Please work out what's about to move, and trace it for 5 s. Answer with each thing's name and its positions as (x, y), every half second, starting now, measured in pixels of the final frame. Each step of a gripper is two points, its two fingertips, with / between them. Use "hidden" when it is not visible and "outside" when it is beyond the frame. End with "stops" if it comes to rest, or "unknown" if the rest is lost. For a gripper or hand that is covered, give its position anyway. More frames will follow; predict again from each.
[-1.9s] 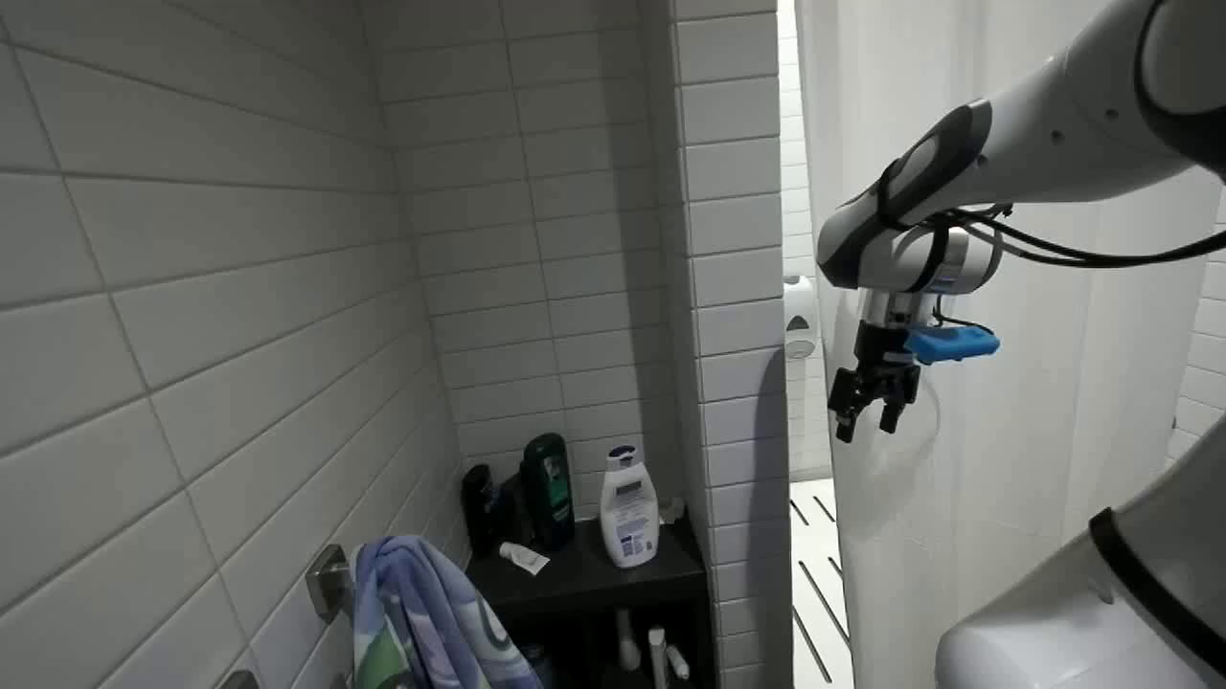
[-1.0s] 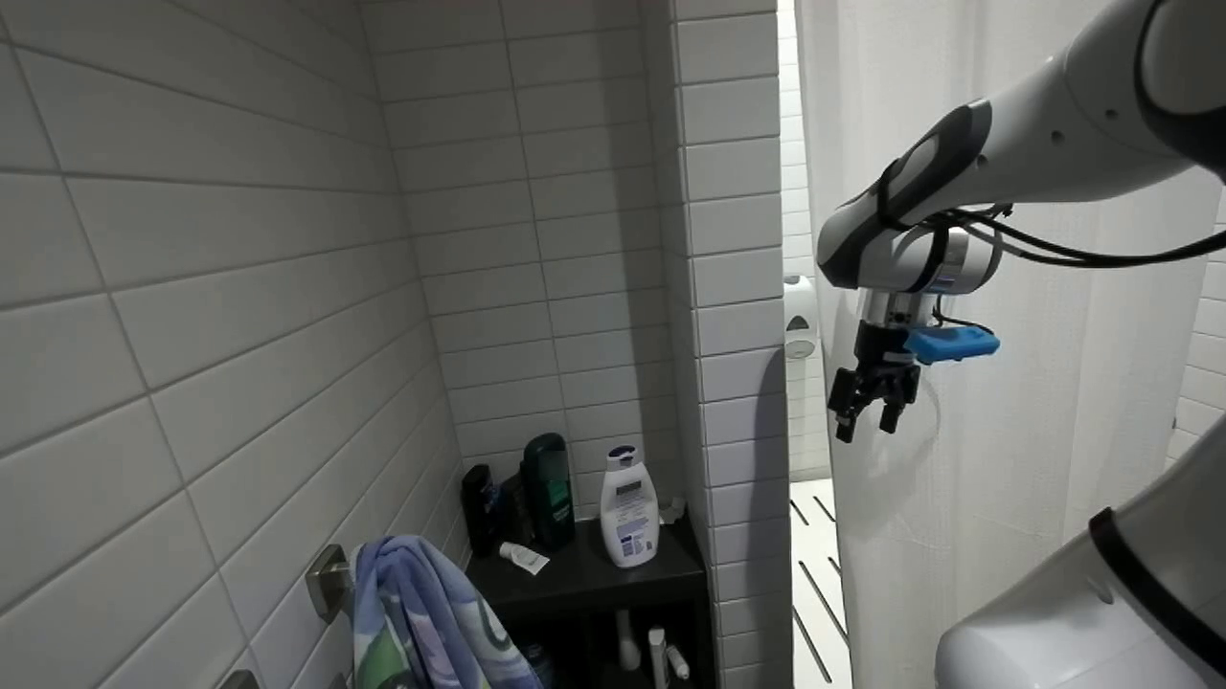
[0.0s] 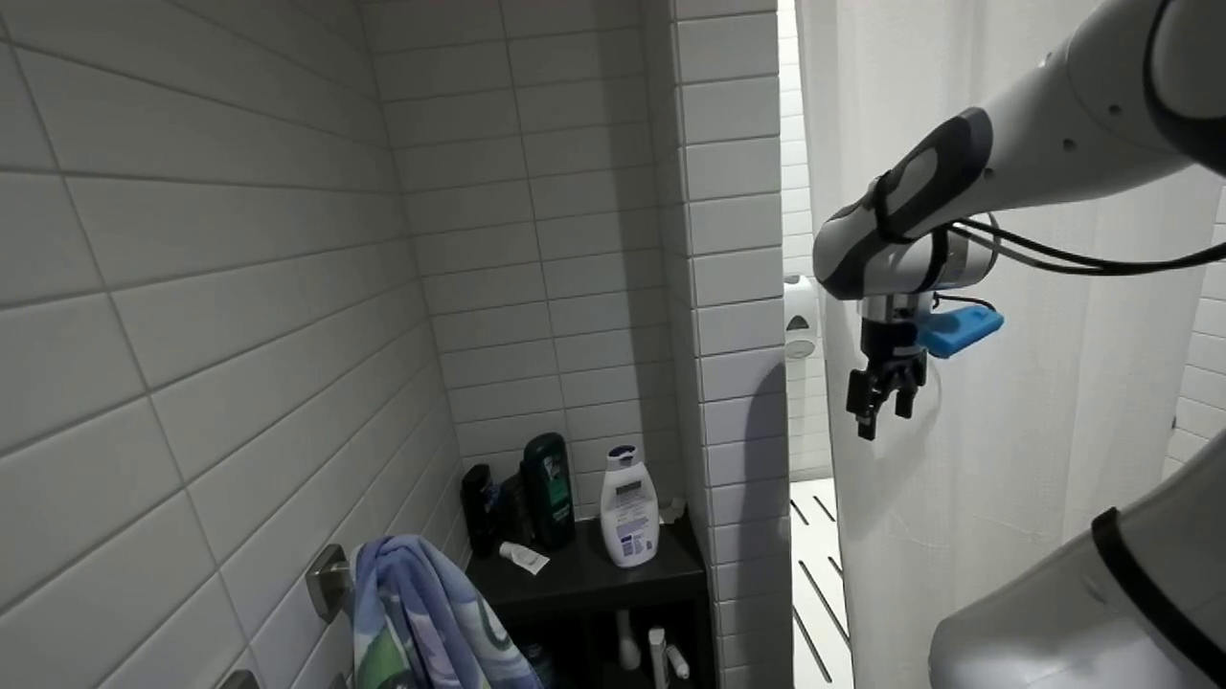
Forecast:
black two-finger gripper: (866, 438)/(902, 417) (916, 451)/(934, 416) (969, 461)/(956, 419) (987, 445)/(943, 405) (987, 442)/(939, 404) (976, 431)/(924, 395) (963, 398)/(899, 372) (948, 370)/(873, 358) (934, 356)/(859, 355) (911, 351)/(836, 354) (883, 352)/(809, 352)

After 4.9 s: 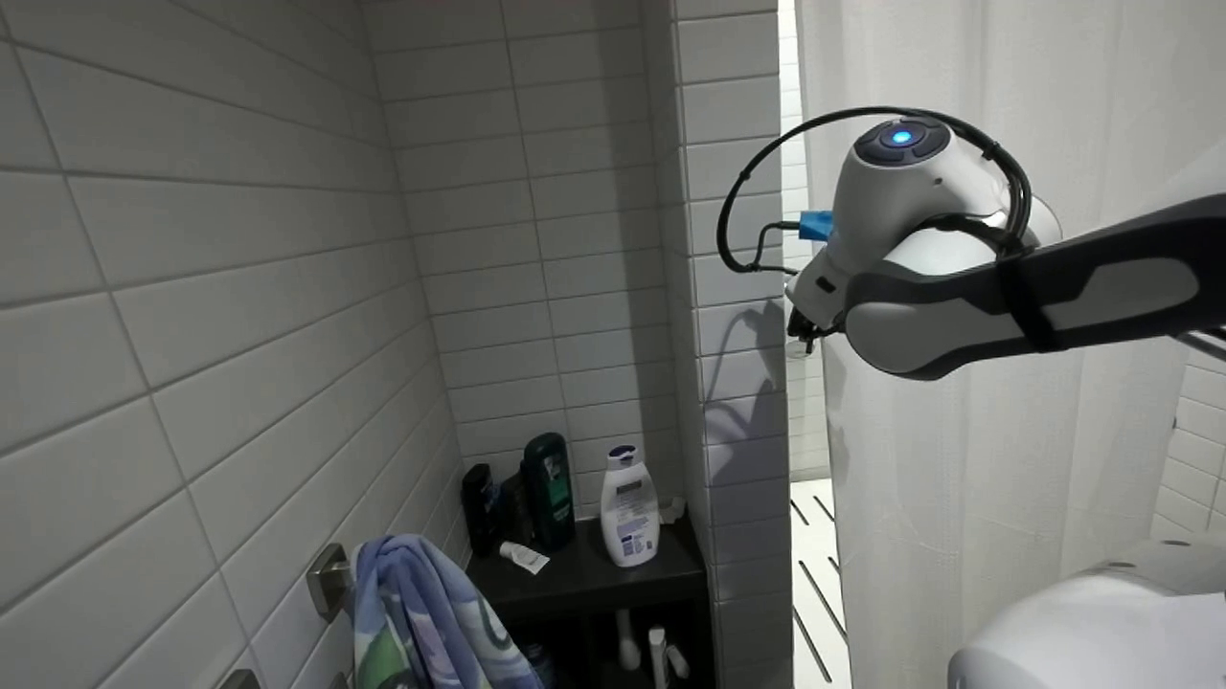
white shower curtain: (1004, 329) (1004, 329) (1004, 329) (1004, 329) (1004, 329) (1005, 329) (1010, 329) (1015, 329) (1021, 329) (1026, 329) (1032, 329)
black two-finger gripper: (883, 352)/(808, 352) (881, 351)/(809, 350) (879, 350)/(810, 348) (877, 349)/(810, 347) (875, 347)/(810, 346) (876, 346)/(814, 345) (890, 344)/(831, 348) (904, 342)/(849, 350) (919, 339)/(868, 352) (940, 332)/(892, 350) (959, 326)/(914, 348)

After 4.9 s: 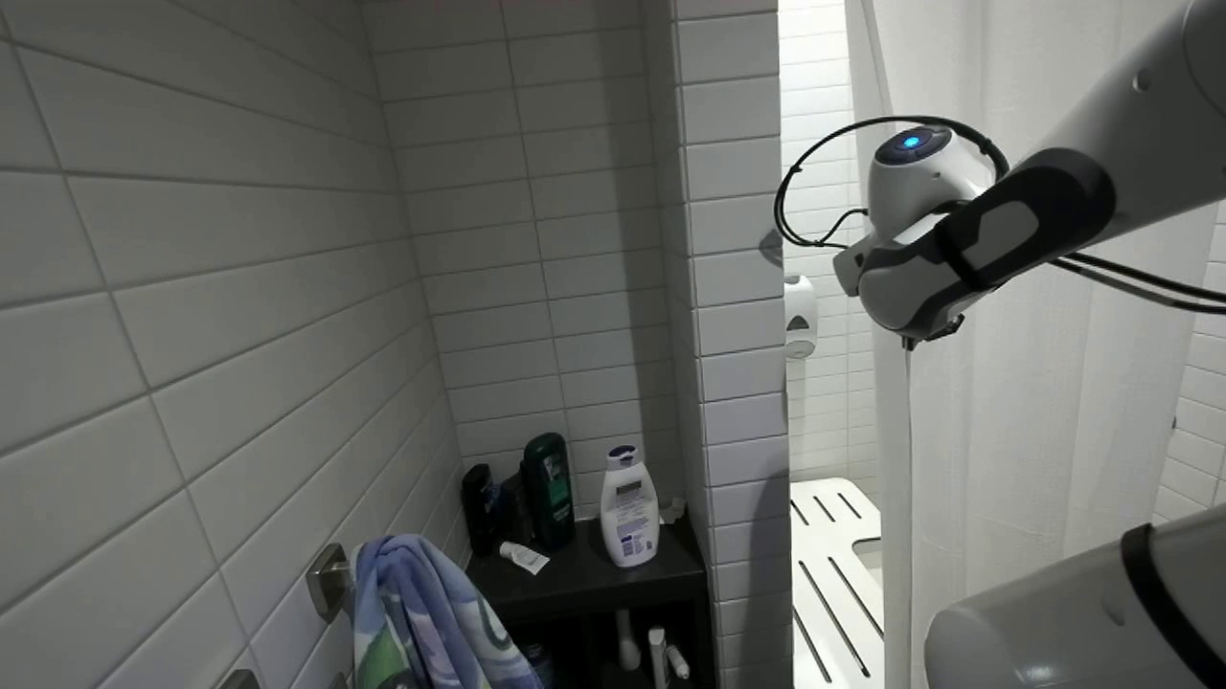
white shower curtain: (1031, 329) (1035, 329) (1039, 329) (1043, 329) (1048, 328) (1054, 327) (1061, 327) (1066, 327) (1072, 327) (1077, 327) (1083, 327)
black two-finger gripper: (956, 327)/(910, 348) (968, 324)/(925, 347) (980, 321)/(940, 346) (990, 317)/(952, 345) (1001, 311)/(964, 343) (1010, 307)/(974, 341) (1019, 302)/(984, 341) (1028, 299)/(995, 340) (1036, 297)/(1005, 338) (1044, 294)/(1014, 336) (1052, 291)/(1025, 333)

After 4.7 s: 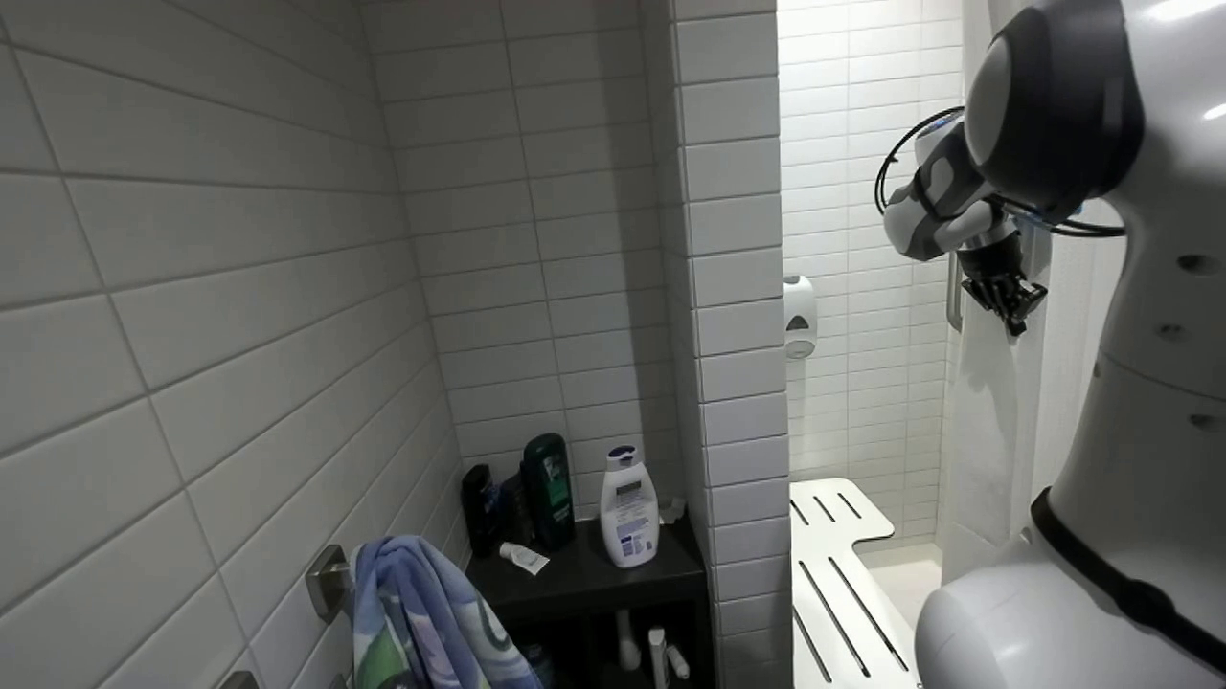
white shower curtain: (1079, 327) (1086, 327) (1093, 327) (1101, 327) (1110, 327) (1120, 326) stops
black two-finger gripper: (1046, 293)/(1017, 335) (1055, 291)/(1029, 333) (1065, 289)/(1042, 331) (1076, 286)/(1055, 328) (1091, 282)/(1074, 325) (1106, 280)/(1090, 322) (1116, 279)/(1101, 322) stops

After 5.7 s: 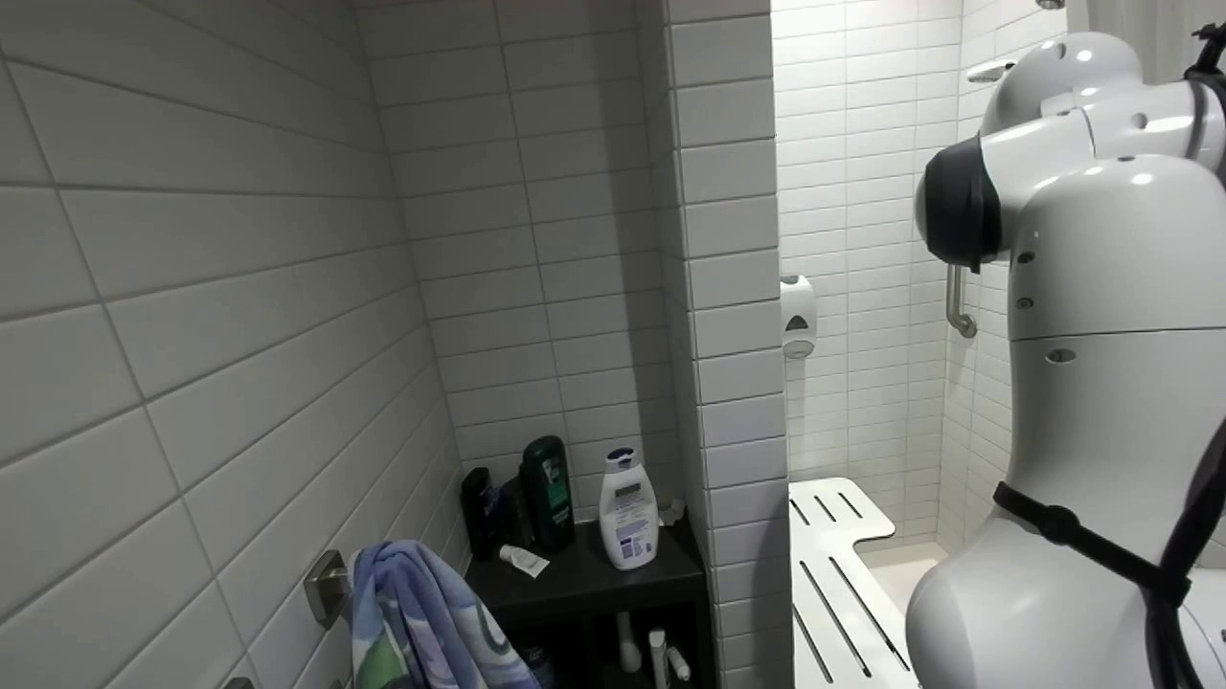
white shower curtain: (1128, 325) (1128, 325) (1128, 325) (1133, 325) (1139, 325) (1147, 325) (1156, 326) (1165, 328) (1173, 330) (1178, 332) (1183, 334)
black two-finger gripper: (1123, 279)/(1107, 322) (1123, 279)/(1107, 322) (1123, 279)/(1107, 322) (1130, 279)/(1115, 321) (1140, 277)/(1124, 319) (1152, 273)/(1137, 315) (1167, 267)/(1153, 309) (1180, 261)/(1167, 305) (1191, 257)/(1177, 301) (1198, 254)/(1184, 298) (1207, 252)/(1193, 296)

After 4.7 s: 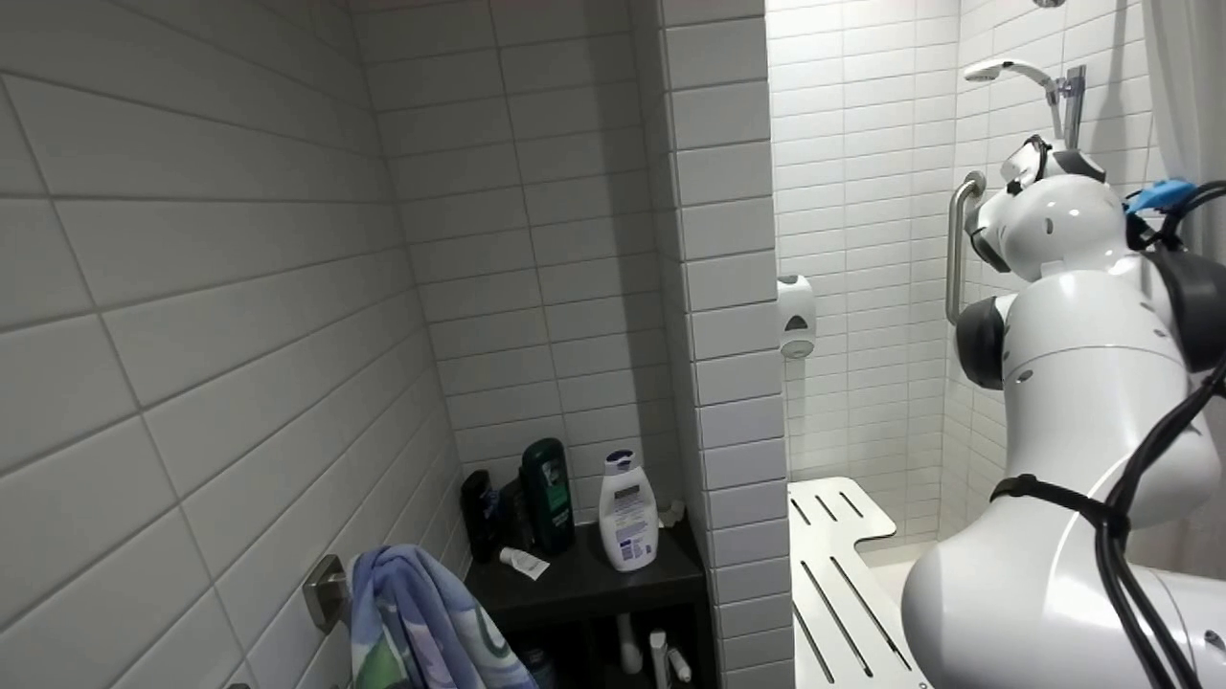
white shower curtain: (1180, 333) (1186, 335) (1192, 337) (1198, 338) stops
black two-finger gripper: (1201, 253)/(1188, 297) (1211, 251)/(1198, 295) (1220, 249)/(1207, 293) (1224, 249)/(1215, 293) (1224, 250)/(1220, 294) (1224, 252)/(1224, 296) (1224, 253)/(1224, 298) (1224, 253)/(1224, 299) (1224, 254)/(1224, 300) (1224, 255)/(1223, 301) (1224, 256)/(1216, 302)

